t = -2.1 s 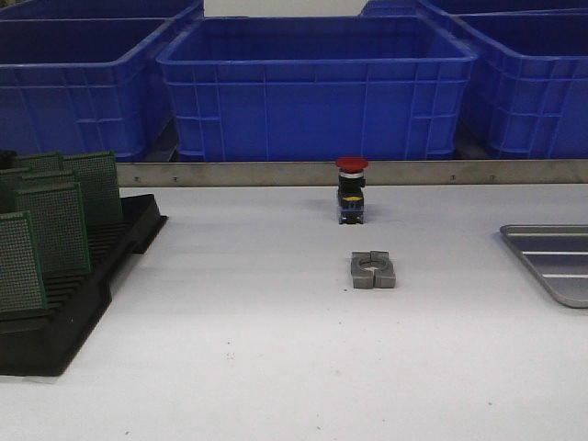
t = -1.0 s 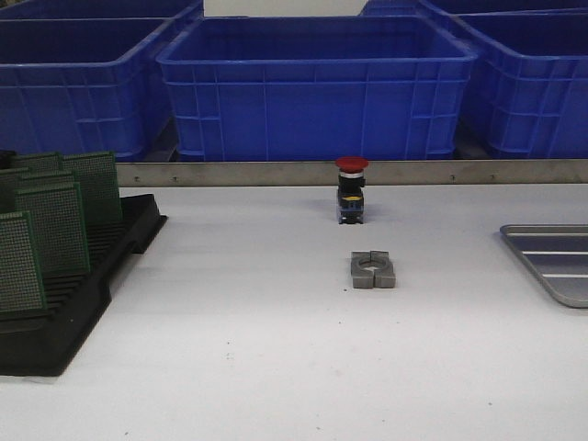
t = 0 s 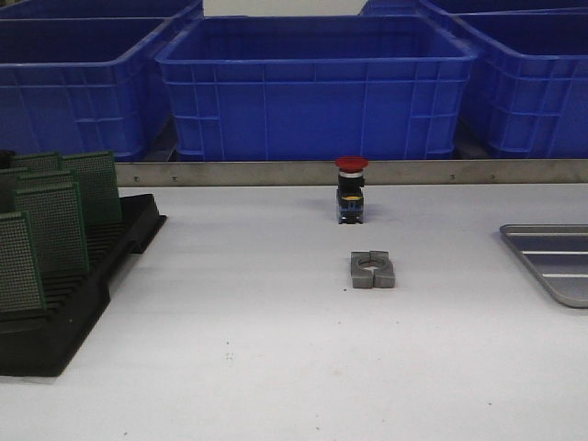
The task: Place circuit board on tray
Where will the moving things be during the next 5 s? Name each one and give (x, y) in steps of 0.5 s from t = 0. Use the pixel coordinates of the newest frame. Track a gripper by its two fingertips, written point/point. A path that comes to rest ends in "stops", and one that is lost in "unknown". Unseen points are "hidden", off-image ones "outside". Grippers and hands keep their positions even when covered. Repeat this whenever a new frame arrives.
green perforated circuit board: (7, 263) (7, 263) (4, 266) (64, 199) (191, 143) (264, 131) (284, 125) (287, 121) (293, 115) (295, 118) (299, 125)
robot's left gripper: outside (26, 217)/(9, 248) (40, 264)/(32, 278) (61, 204)/(60, 205) (219, 129)/(218, 130) (301, 124)/(300, 125) (303, 122)/(302, 122) (303, 121)/(303, 122) (311, 109)/(311, 110) (311, 109)/(311, 110) (317, 99)/(308, 114)
robot's right gripper: outside outside outside outside outside outside outside outside (391, 186)/(418, 154) (303, 191)/(325, 176) (308, 184)/(309, 183)

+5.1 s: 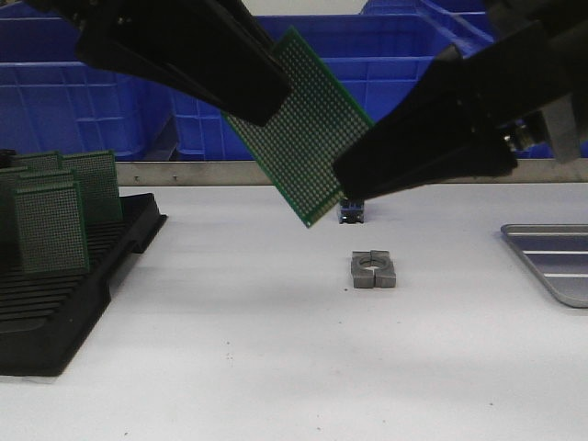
green perforated circuit board: (300, 127) hidden hidden hidden (580, 243) stops
green perforated circuit board: hidden hidden hidden hidden hidden hidden hidden (2, 217) (96, 155) (225, 102) (270, 93)
robot's left gripper: (318, 98)/(308, 116) (318, 96)/(308, 116) (318, 96)/(309, 116) (316, 96)/(308, 115) (184, 90)/(180, 104) (16, 162)/outside outside outside (112, 120)/(112, 120) (271, 73)/(271, 73) (298, 62)/(298, 62)
robot's right gripper: (315, 197)/(316, 197) (452, 247)/(453, 247) outside outside outside outside outside outside (586, 171)/outside (497, 204)/(549, 223) (323, 204)/(355, 177)

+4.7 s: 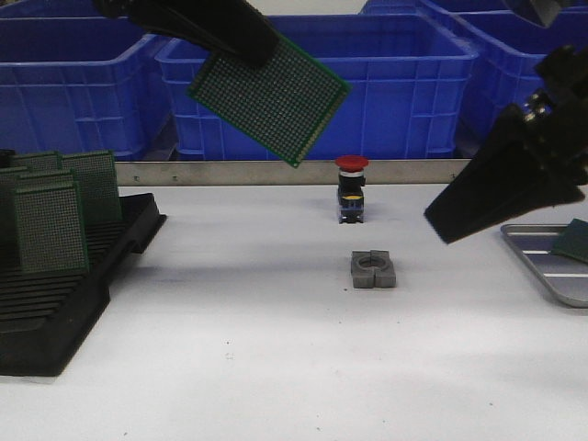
green perforated circuit board: (269, 94) (271, 92) (274, 82) (276, 77) (331, 100) (493, 175) (541, 235) (570, 271) stops
robot's left gripper: (295, 64)/(295, 63) (299, 61)/(299, 61) (310, 39)/(310, 39) (311, 35)/(318, 23) (309, 32)/(322, 17) (306, 30)/(322, 17) (306, 31)/(322, 18) (293, 27)/(294, 26) outside outside outside
robot's right gripper: (432, 240)/(466, 229) (278, 117)/(324, 111) (289, 89)/(305, 89) (289, 89)/(290, 89) (329, 136)/(330, 136) (541, 179)/(543, 179) outside outside outside outside outside

